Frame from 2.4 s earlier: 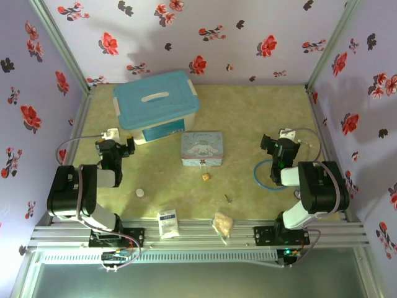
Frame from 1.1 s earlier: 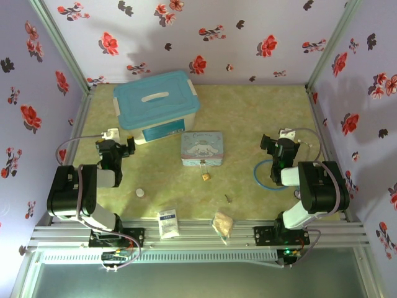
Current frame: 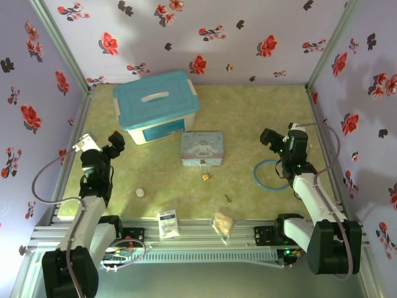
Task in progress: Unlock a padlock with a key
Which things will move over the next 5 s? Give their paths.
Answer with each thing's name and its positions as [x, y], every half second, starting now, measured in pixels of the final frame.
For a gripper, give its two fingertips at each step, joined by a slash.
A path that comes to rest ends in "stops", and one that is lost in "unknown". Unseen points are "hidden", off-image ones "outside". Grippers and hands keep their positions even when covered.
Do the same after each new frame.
robot's left gripper: [93, 142]/[111, 130] [136, 148]/[153, 143] [169, 167]/[185, 166] [179, 173]/[195, 172] [180, 172]/[196, 170] [181, 172]/[197, 171] [181, 172]/[198, 170] [186, 175]/[202, 174] [191, 178]/[208, 178] stops
robot's right gripper: [268, 131]/[287, 140] [232, 163]/[249, 165] [225, 188]/[237, 186] [224, 198]/[233, 195] [226, 200]/[233, 198] [226, 200]/[231, 199] [228, 201]/[230, 200] [230, 200]/[231, 200] [232, 200]/[233, 199] [229, 203]/[235, 201] [229, 202]/[232, 201]

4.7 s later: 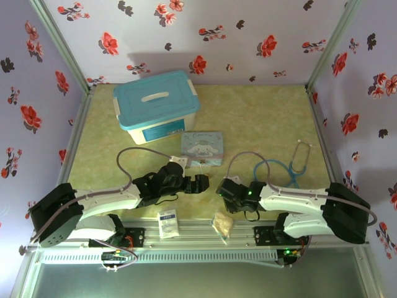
robot's left gripper: [192, 178]/[208, 178] [192, 176]/[208, 176] [197, 179]/[209, 178] [206, 178]/[215, 178] [212, 177]/[214, 177] [214, 176]/[214, 176] [204, 161]/[204, 161] [206, 161]/[206, 161] [209, 161]/[209, 161] stops
robot's right gripper: [229, 203]/[235, 201] [229, 201]/[229, 201] [225, 196]/[225, 196] [217, 186]/[217, 186] [217, 185]/[217, 185] [216, 185]/[222, 185] [216, 169]/[225, 171] [214, 162]/[217, 163] [212, 164]/[214, 164] [212, 167]/[212, 167] [212, 168]/[213, 168]

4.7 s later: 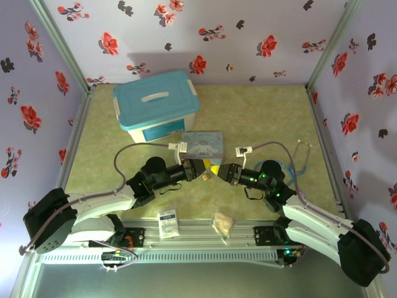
small metal key: [210, 168] [211, 169] [211, 168] [210, 166] [218, 171] [227, 176] [229, 177] [227, 180] [222, 181] [214, 180] [211, 179]
robot's left gripper: [209, 159]/[209, 159] [209, 160]/[209, 160] [210, 160]/[210, 160] [209, 160]/[209, 160] [200, 160]/[205, 158] [196, 174]/[207, 173] [201, 174]/[211, 174] [208, 172]/[210, 172] [206, 172]/[207, 171] [205, 170]/[206, 169] [203, 169]/[204, 168]
robot's right gripper: [212, 167]/[212, 167] [213, 169]/[214, 168] [213, 169]/[213, 168] [213, 167]/[213, 167] [215, 171]/[215, 171] [229, 178]/[229, 178] [232, 179]/[232, 179] [231, 180]/[231, 180] [223, 183]/[223, 183] [215, 182]/[215, 182] [213, 180]/[213, 180]

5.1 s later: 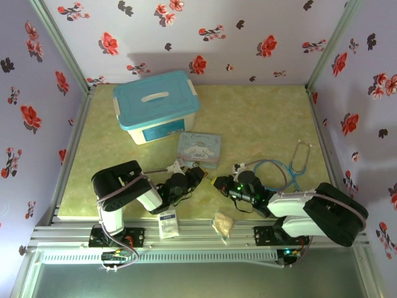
small brass padlock: [202, 171] [202, 171] [202, 171] [201, 170] [201, 169] [202, 168] [204, 166] [207, 165] [207, 164] [207, 162] [208, 160]
small metal key: [210, 179] [210, 179] [209, 178] [208, 177] [207, 177] [207, 175] [211, 173] [214, 172] [214, 170] [213, 169] [213, 166]
robot's left gripper: [203, 169]/[204, 168] [204, 170]/[204, 168] [204, 170]/[204, 168] [203, 169]/[203, 168] [201, 168]/[202, 167] [204, 167]/[204, 165] [209, 163]/[209, 162] [210, 164]/[210, 163] [209, 163]/[209, 162] [211, 162]/[211, 161] [210, 160]/[211, 159]
robot's right gripper: [212, 181]/[212, 181] [212, 180]/[212, 180] [212, 180]/[212, 180] [210, 179]/[210, 179] [208, 179]/[208, 179] [209, 179]/[209, 179] [214, 175]/[214, 175] [217, 173]/[217, 173] [217, 172]/[217, 172] [214, 170]/[214, 170] [213, 169]/[213, 169]

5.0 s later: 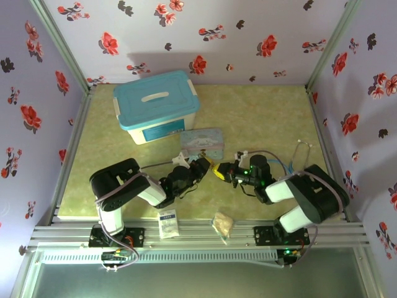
light blue cartoon tin box: [202, 145] [200, 143] [202, 145] [203, 148] [203, 150] [203, 151] [203, 151] [203, 151] [201, 153] [198, 155] [198, 155]
small brass padlock: [208, 160] [205, 158] [208, 161] [208, 168] [208, 170] [208, 171] [207, 172] [207, 172] [205, 175] [200, 180] [200, 182]
small metal key: [213, 166] [211, 165] [214, 168] [215, 174] hidden hidden hidden hidden [210, 182] [206, 187] [205, 189]
robot's left gripper: [210, 160]/[211, 159] [207, 159]/[208, 158] [211, 161]/[212, 160] [212, 167]/[213, 166] [212, 169]/[213, 168] [212, 171]/[213, 170] [211, 171]/[212, 170] [211, 171]/[211, 170] [208, 175]/[209, 174] [202, 178]/[202, 177] [201, 179]/[203, 178]
robot's right gripper: [213, 168]/[213, 168] [210, 166]/[210, 166] [214, 167]/[217, 172] [226, 175]/[233, 173] [217, 182]/[224, 176] [215, 181]/[219, 176] [214, 179]/[216, 175] [212, 178]/[213, 177] [209, 184]/[212, 182] [215, 173]/[225, 170] [216, 171]/[225, 170]

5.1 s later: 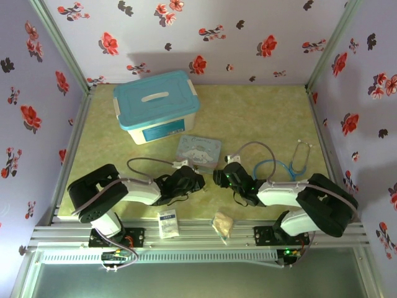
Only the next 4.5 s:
robot's left gripper: [201, 179]/[203, 178] [197, 179]/[199, 178] [193, 179]/[197, 179] [193, 182]/[198, 184] [195, 182]/[203, 184] [193, 180]/[197, 182] [190, 182]/[198, 185] [188, 177]/[198, 180] [190, 182]/[198, 185] [192, 183]/[201, 186]
robot's right gripper: [216, 171]/[225, 170] [217, 171]/[226, 170] [218, 171]/[226, 170] [218, 171]/[226, 171] [221, 172]/[229, 172] [225, 174]/[232, 173] [227, 176]/[234, 176] [227, 174]/[235, 173] [229, 177]/[237, 177] [226, 180]/[234, 180]

